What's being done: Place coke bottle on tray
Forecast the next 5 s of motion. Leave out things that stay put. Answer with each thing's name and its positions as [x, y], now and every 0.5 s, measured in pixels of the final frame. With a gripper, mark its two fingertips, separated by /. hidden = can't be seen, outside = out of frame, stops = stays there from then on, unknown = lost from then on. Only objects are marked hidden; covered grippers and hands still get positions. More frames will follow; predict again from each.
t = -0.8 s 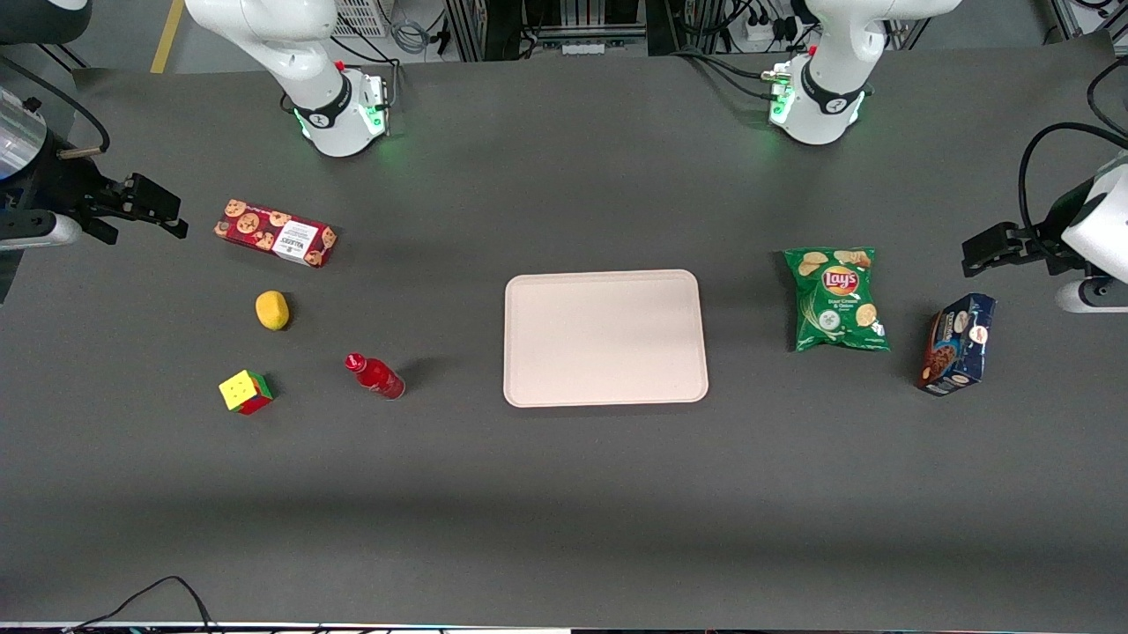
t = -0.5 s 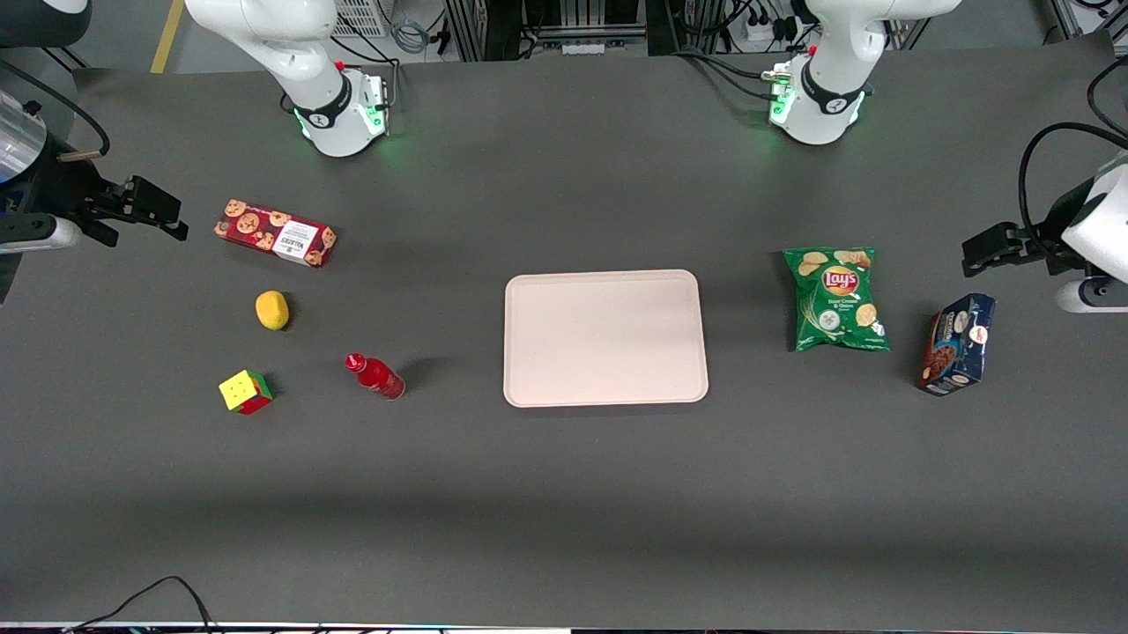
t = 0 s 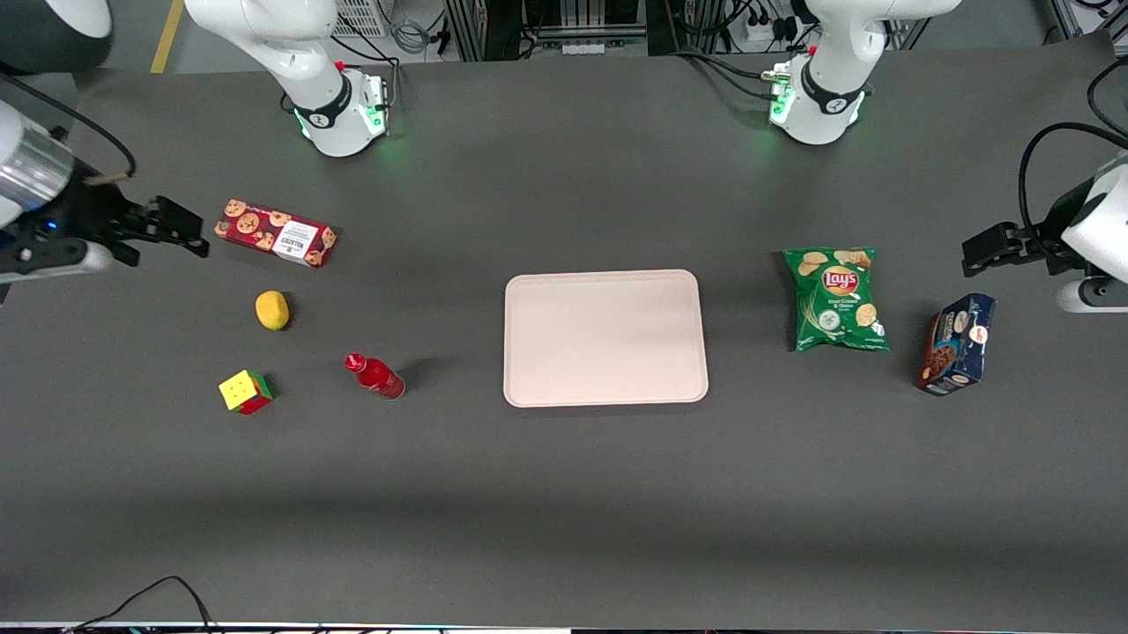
red coke bottle: [375, 375] [375, 375] [375, 375] [375, 375] [375, 375] [375, 375] [375, 375] [374, 376] [370, 369] [385, 345] [476, 309]
gripper: [143, 261]/[207, 253] [233, 316]/[293, 308] [297, 353]/[353, 348] [314, 366]/[368, 362] [324, 369]/[376, 365] [337, 367]/[388, 364] [339, 368]/[386, 364] [355, 368]/[374, 366] [340, 363]/[360, 362] [355, 325]/[378, 323] [461, 276]/[484, 276]

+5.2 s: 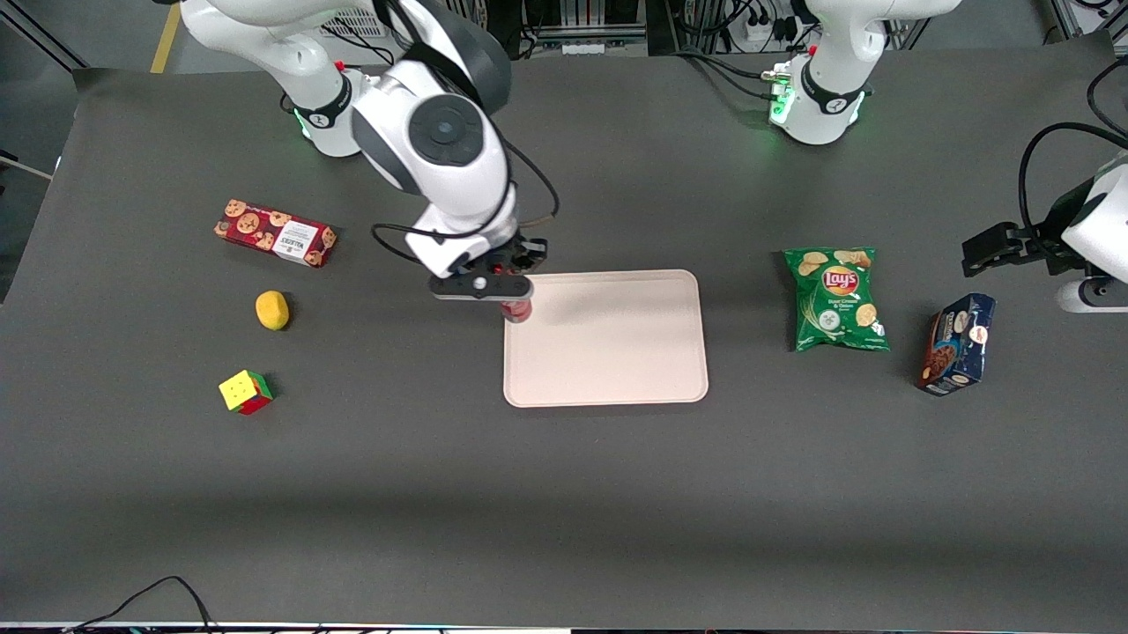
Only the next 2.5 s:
red coke bottle: [513, 294] [525, 309] stops
gripper: [497, 273]/[519, 274] [525, 300]/[545, 301] [519, 303]/[539, 305] [516, 306]/[537, 308] [496, 309]/[546, 314] [376, 307]/[434, 314]

